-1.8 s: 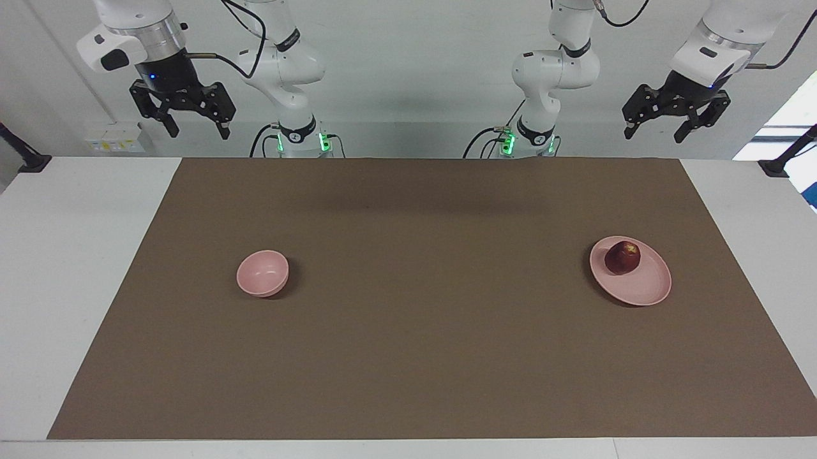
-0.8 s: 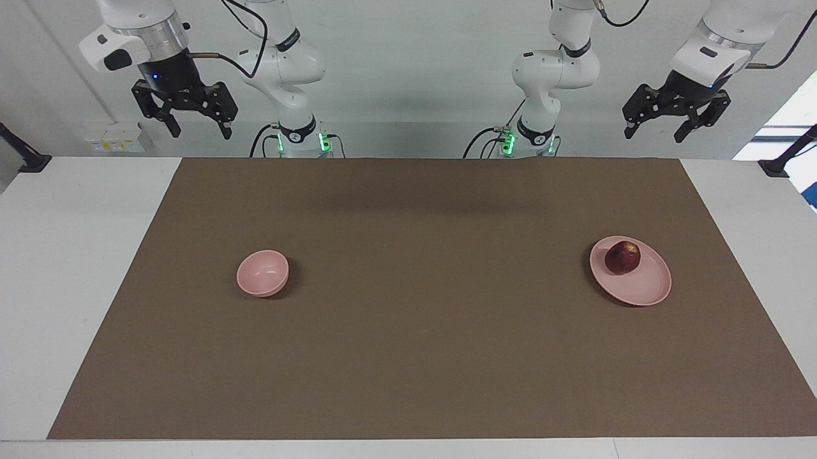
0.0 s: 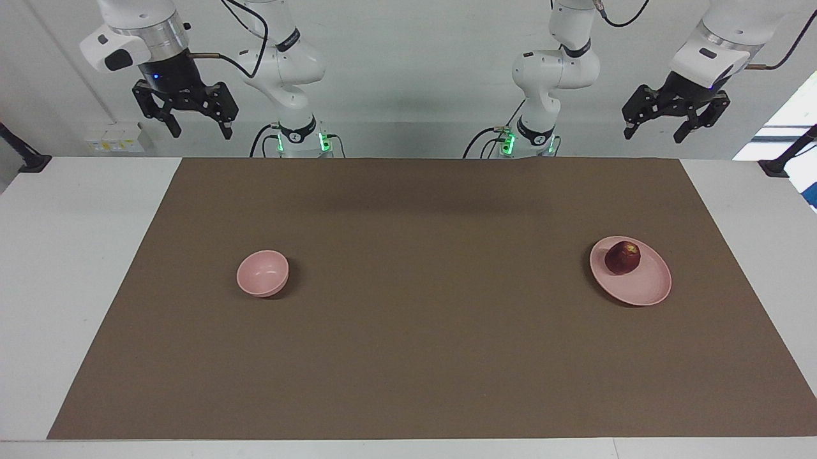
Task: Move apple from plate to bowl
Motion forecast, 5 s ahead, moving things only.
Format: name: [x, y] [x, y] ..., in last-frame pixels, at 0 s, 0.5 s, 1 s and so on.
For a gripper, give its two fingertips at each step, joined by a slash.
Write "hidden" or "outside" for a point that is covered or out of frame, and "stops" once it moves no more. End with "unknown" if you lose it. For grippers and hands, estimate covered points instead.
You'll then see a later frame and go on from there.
dark red apple: [623, 258] [623, 258] [623, 258] [623, 258] [623, 258] [623, 258] [622, 258] [623, 246] [593, 222] [529, 197] [472, 168]
robot's left gripper: [630, 135]/[676, 138] [630, 139]/[676, 142] [637, 179]/[680, 182] [631, 216]/[671, 220] [619, 245]/[655, 249] [614, 254]/[649, 257] [612, 256]/[643, 259] [617, 251]/[641, 254] [593, 218]/[615, 223] [524, 192]/[540, 202] [472, 156]/[486, 171]
robot's right gripper: [179, 134]/[227, 136] [178, 134]/[226, 136] [178, 134]/[226, 136] [178, 134]/[226, 136] [178, 134]/[226, 136] [178, 134]/[226, 136] [178, 134]/[226, 136] [178, 134]/[226, 136] [184, 135]/[232, 134] [224, 138]/[264, 136] [302, 161]/[330, 170]

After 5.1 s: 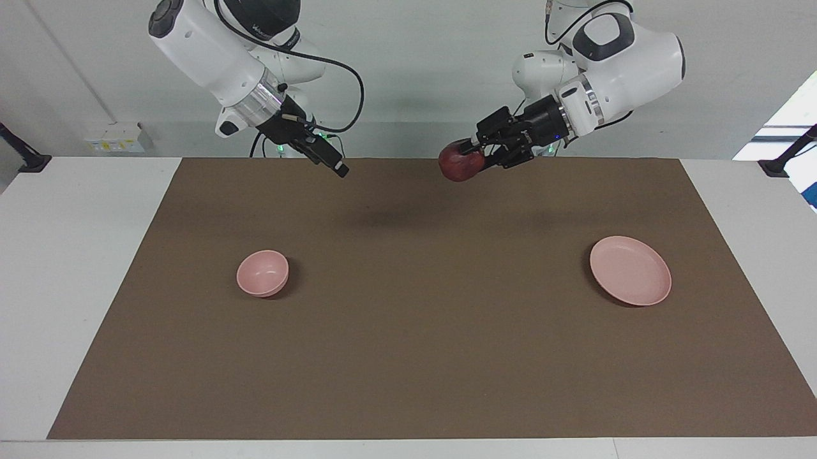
dark red apple: [461, 161] [420, 155] [408, 152] [406, 151] [406, 150] [406, 150] [405, 151] [370, 169] [329, 190] [290, 235] [269, 261]
robot's left gripper: [463, 152]/[477, 168] [420, 145]/[434, 162] [407, 140]/[422, 157] [405, 139]/[419, 156] [404, 138]/[418, 155] [403, 139]/[418, 155] [407, 138]/[427, 159] [438, 162]/[467, 179] [507, 192]/[543, 196] [559, 200]/[600, 202] [610, 170]/[655, 172]
robot's right gripper: [318, 162]/[343, 173] [348, 158]/[359, 178] [380, 154]/[387, 178] [389, 149]/[397, 172] [399, 144]/[409, 167] [402, 146]/[411, 166] [402, 147]/[411, 166] [389, 155]/[400, 173] [321, 189]/[345, 198] [276, 242]/[307, 242] [253, 266]/[286, 262]

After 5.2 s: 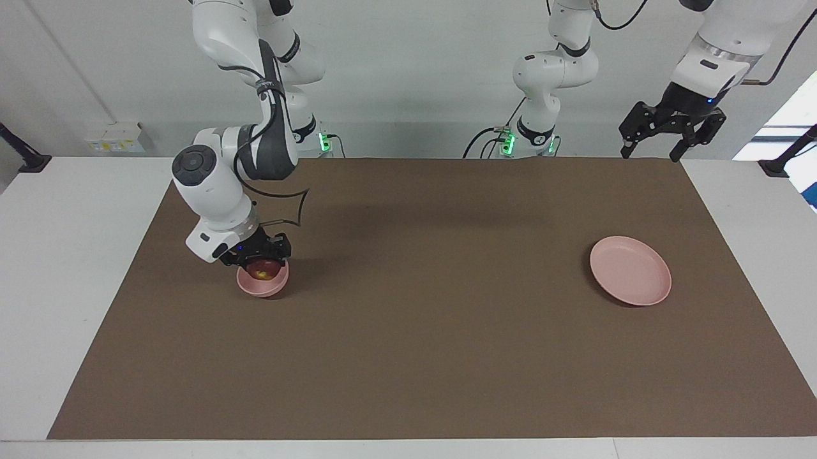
robot's left gripper: [627, 155]/[673, 157] [628, 140]/[675, 143] [629, 134]/[676, 137] stops

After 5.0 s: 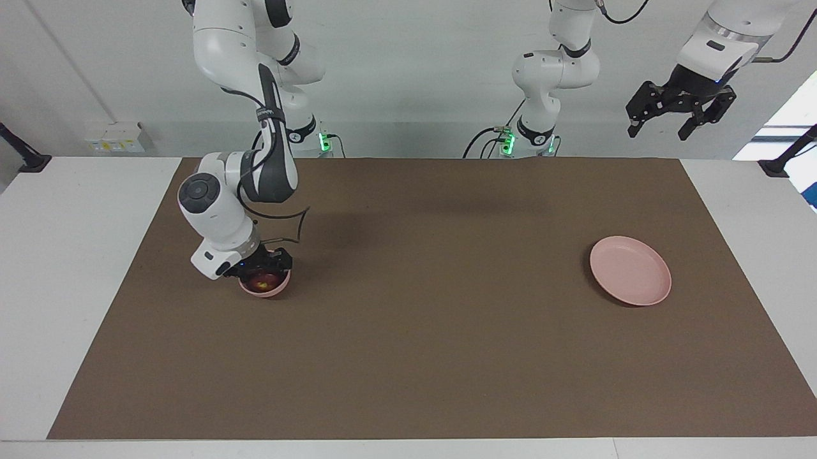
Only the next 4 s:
robot's right gripper: [246, 280]/[283, 275] [230, 264]/[270, 259] [209, 226]/[253, 222] [180, 173]/[227, 171] [166, 132]/[216, 130] [176, 130]/[225, 129] [177, 122]/[225, 121] stops

